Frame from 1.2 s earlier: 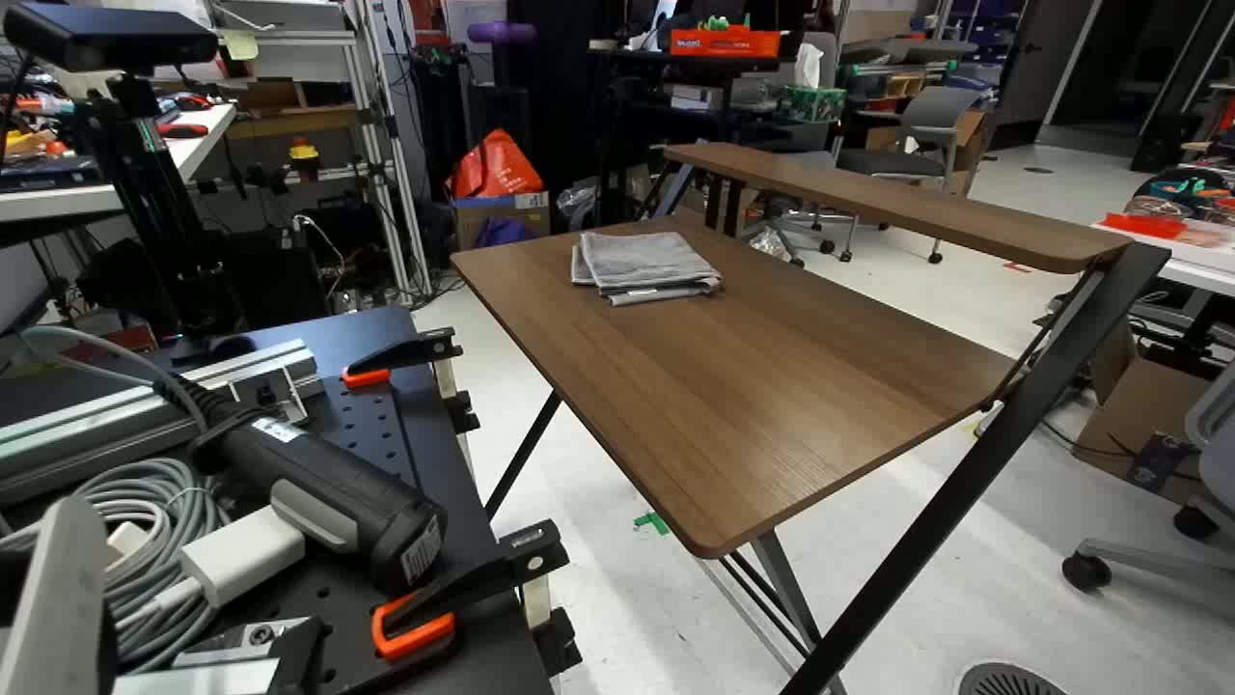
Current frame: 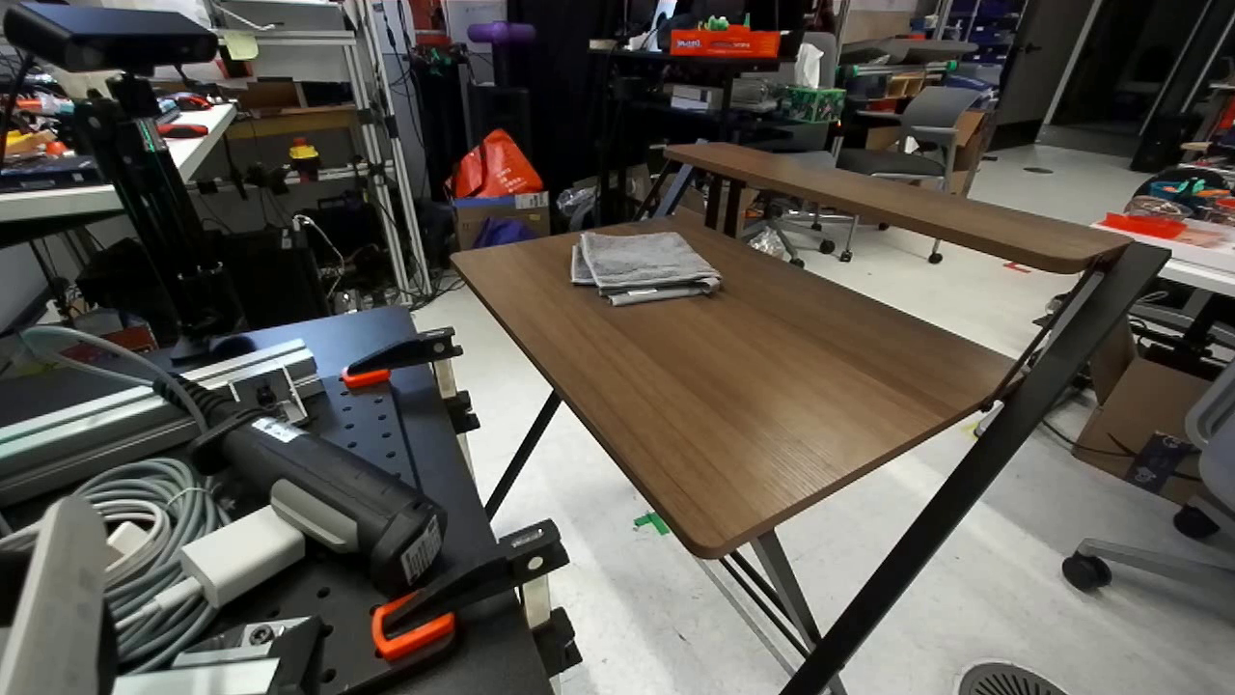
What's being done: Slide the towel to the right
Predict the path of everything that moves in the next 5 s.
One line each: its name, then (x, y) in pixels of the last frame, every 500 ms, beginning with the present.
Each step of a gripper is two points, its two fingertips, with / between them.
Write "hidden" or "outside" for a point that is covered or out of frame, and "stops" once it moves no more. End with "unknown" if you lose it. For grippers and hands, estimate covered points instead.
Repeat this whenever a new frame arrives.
folded gray towel: (645, 266) (645, 266) (645, 266) (645, 266) (645, 266) (645, 266) (645, 266) (645, 266) (648, 268) (680, 279) (726, 307)
gripper: outside outside outside outside (593, 100)/(555, 97) (599, 200)/(568, 189) (633, 232)/(606, 220) (657, 248)/(636, 236) (669, 275)/(652, 262) (699, 291)/(683, 279) (773, 344)/(760, 329)

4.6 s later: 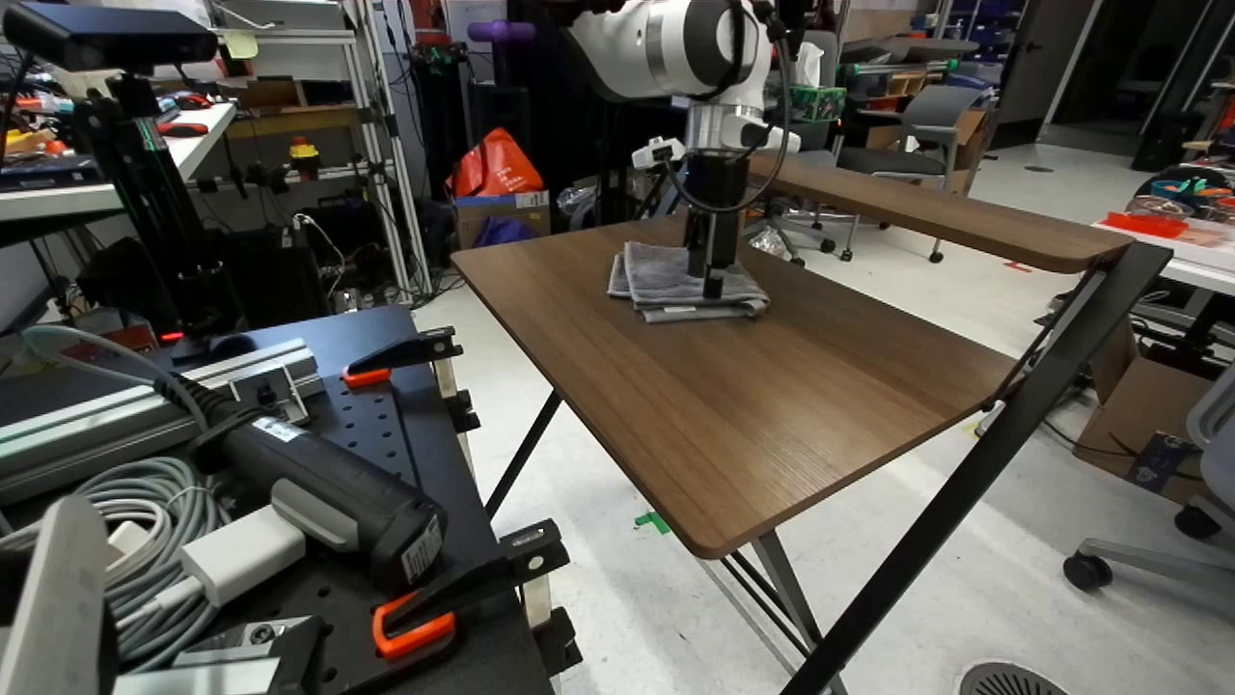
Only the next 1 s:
folded gray towel: (687, 282) (736, 313) (785, 345)
gripper: (711, 297)/(695, 284) (788, 361)/(776, 344) (828, 363)/(817, 346)

